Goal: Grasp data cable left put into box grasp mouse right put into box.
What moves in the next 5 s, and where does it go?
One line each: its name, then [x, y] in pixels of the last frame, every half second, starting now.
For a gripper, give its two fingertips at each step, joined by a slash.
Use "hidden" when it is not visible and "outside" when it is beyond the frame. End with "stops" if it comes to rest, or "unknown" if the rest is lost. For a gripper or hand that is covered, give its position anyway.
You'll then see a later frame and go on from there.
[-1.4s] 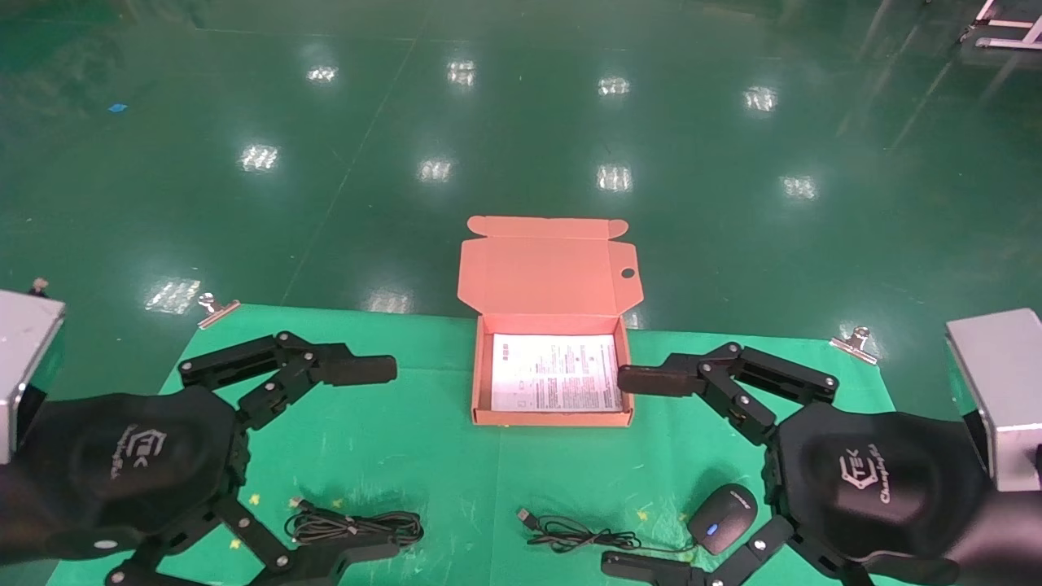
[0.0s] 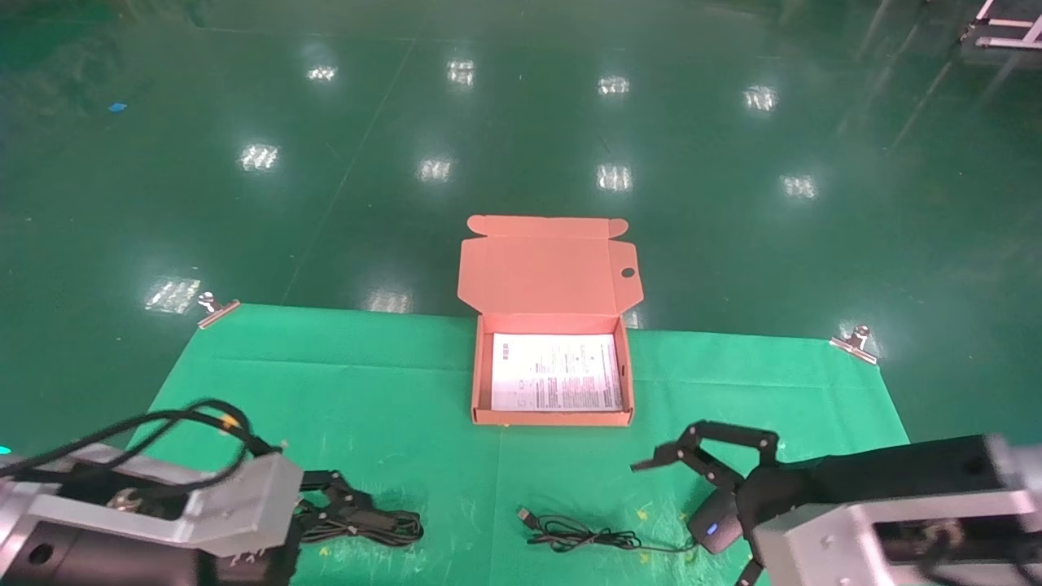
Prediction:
coiled black data cable: [355, 526] [355, 526] [355, 526] [355, 526] [355, 526] [355, 526] [358, 517] [359, 512] [332, 457] [371, 278] [378, 148]
black wired mouse: [723, 518] [723, 518] [723, 518] [723, 518] [723, 518] [723, 518] [723, 518] [723, 518] [749, 480] [612, 202] [527, 164]
robot's left gripper: outside/[379, 542] outside/[309, 520] [302, 559]/[317, 489] [324, 561]/[327, 497] [333, 552]/[333, 491] [335, 548]/[335, 496] [337, 537]/[337, 510] [334, 528]/[334, 517] [308, 460]/[309, 452] [342, 294]/[342, 286] [359, 157]/[357, 149]
robot's right gripper: outside/[643, 491] outside/[664, 516] outside/[651, 531] outside/[617, 523] [622, 573]/[603, 508] [618, 569]/[602, 514] [612, 559]/[602, 529] [610, 547]/[608, 538] [654, 411]/[654, 407] [606, 168]/[607, 163] [526, 54]/[527, 48]

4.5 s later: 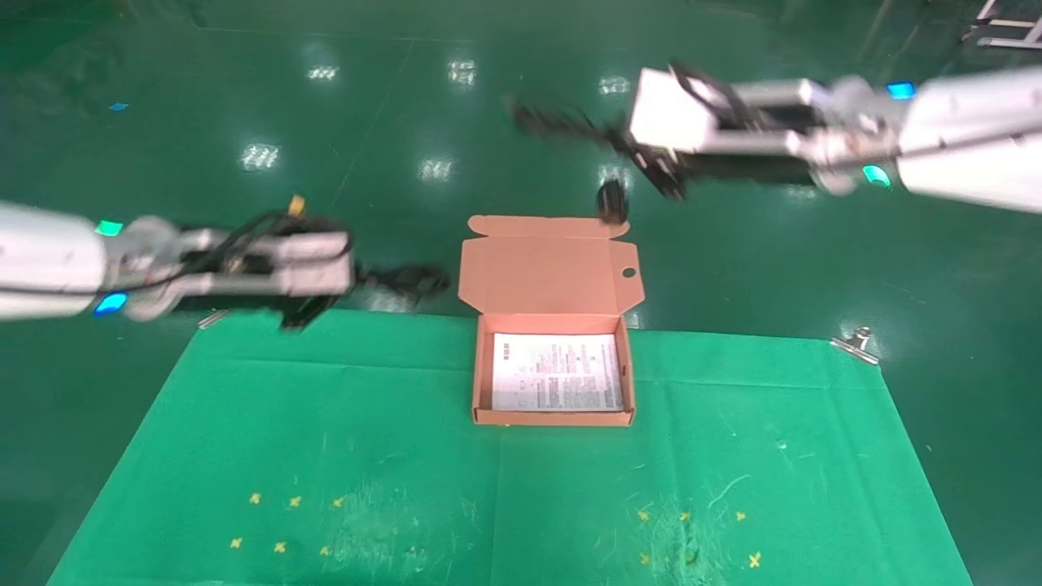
coiled black data cable: [371, 278] [378, 148] [378, 172] [335, 233] [314, 253] [304, 260] [319, 266] [421, 298] [481, 325] [524, 349] [549, 374]
black wired mouse: [612, 202] [527, 164] [550, 220] [541, 263] [523, 319] [516, 371] [525, 376] [530, 381] stops
robot's left gripper: [342, 294]/[342, 286] [359, 157]/[357, 149] [355, 180]/[353, 172] [310, 248]/[310, 241] [273, 274]/[272, 266] [273, 274]/[272, 267] [292, 280]/[291, 273] [403, 308]/[403, 302] [495, 339]/[495, 333] [531, 365]/[531, 358] [530, 371]/[530, 362]
robot's right gripper: [606, 168]/[607, 163] [526, 54]/[527, 48] [525, 91]/[525, 86] [511, 186]/[511, 181] [492, 266]/[493, 262] [526, 322]/[527, 319] [548, 340]/[549, 335] [600, 325]/[605, 311] [682, 310]/[698, 273] [712, 309]/[738, 254] [715, 310]/[742, 251]

